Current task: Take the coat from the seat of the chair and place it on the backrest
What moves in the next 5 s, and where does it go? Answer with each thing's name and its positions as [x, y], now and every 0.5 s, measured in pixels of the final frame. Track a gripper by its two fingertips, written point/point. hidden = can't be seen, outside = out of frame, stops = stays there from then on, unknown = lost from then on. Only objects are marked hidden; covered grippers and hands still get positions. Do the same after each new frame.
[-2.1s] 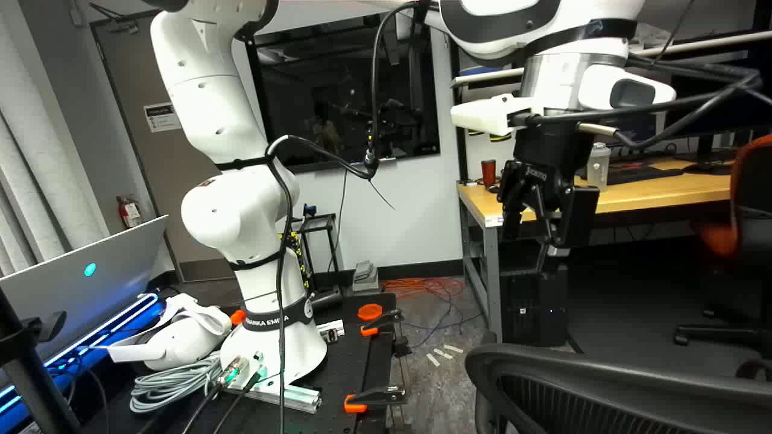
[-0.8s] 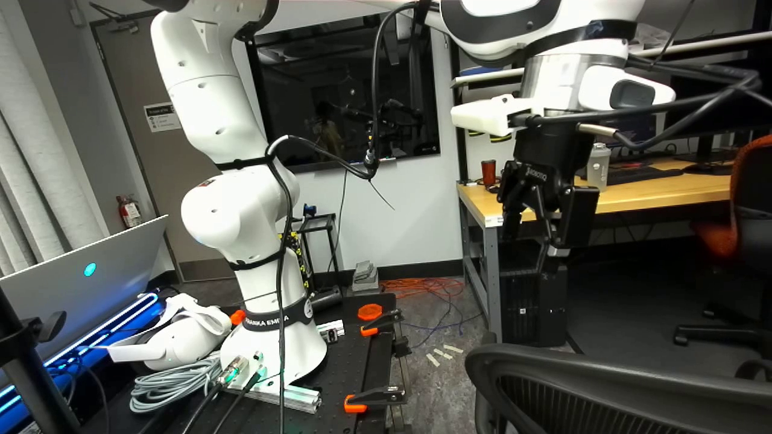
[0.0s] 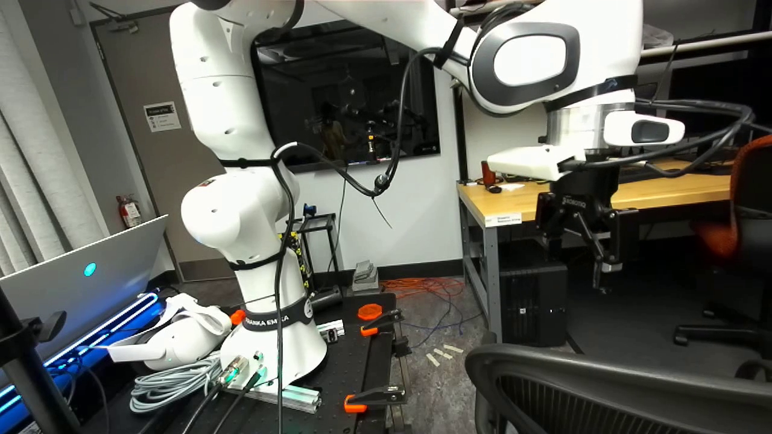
gripper: [601, 287]/[555, 264] [646, 300]/[595, 280] [655, 305]/[604, 284] [651, 335]/[602, 309] [657, 374]/[609, 341] [649, 403]/[605, 367] [671, 425]/[625, 388] [677, 429]/[650, 408] [687, 426]/[686, 425] [695, 411]/[694, 410] [676, 326]/[674, 326]

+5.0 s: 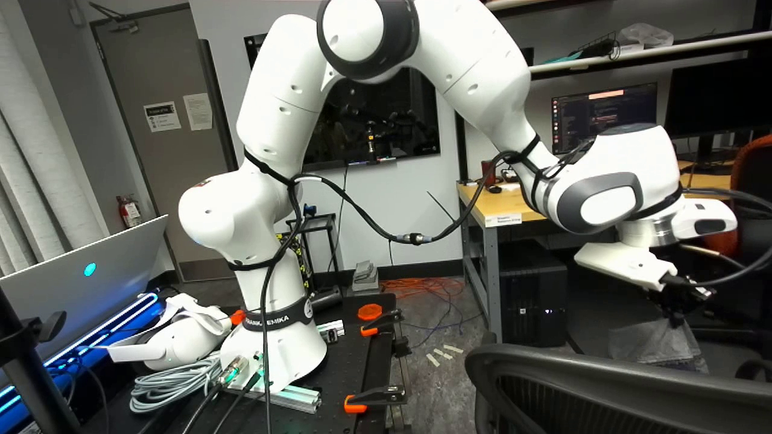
navy and gray coat: [657, 380] [666, 333] [669, 287] [671, 245] [678, 219] [700, 228] [692, 226] [692, 245] [692, 291] [699, 334] [708, 371]
gripper: [676, 326]/[674, 326] [683, 237]/[682, 236] [701, 143]/[699, 143] [700, 55]/[699, 55] outside outside outside outside stops

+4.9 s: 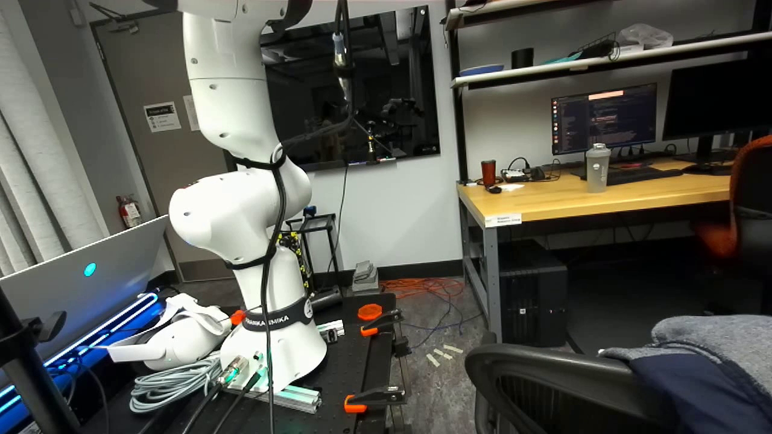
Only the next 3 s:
gripper: outside outside outside [754, 204]/[666, 183] [660, 225]/[598, 208] [641, 222]/[583, 207] [641, 222]/[583, 207]

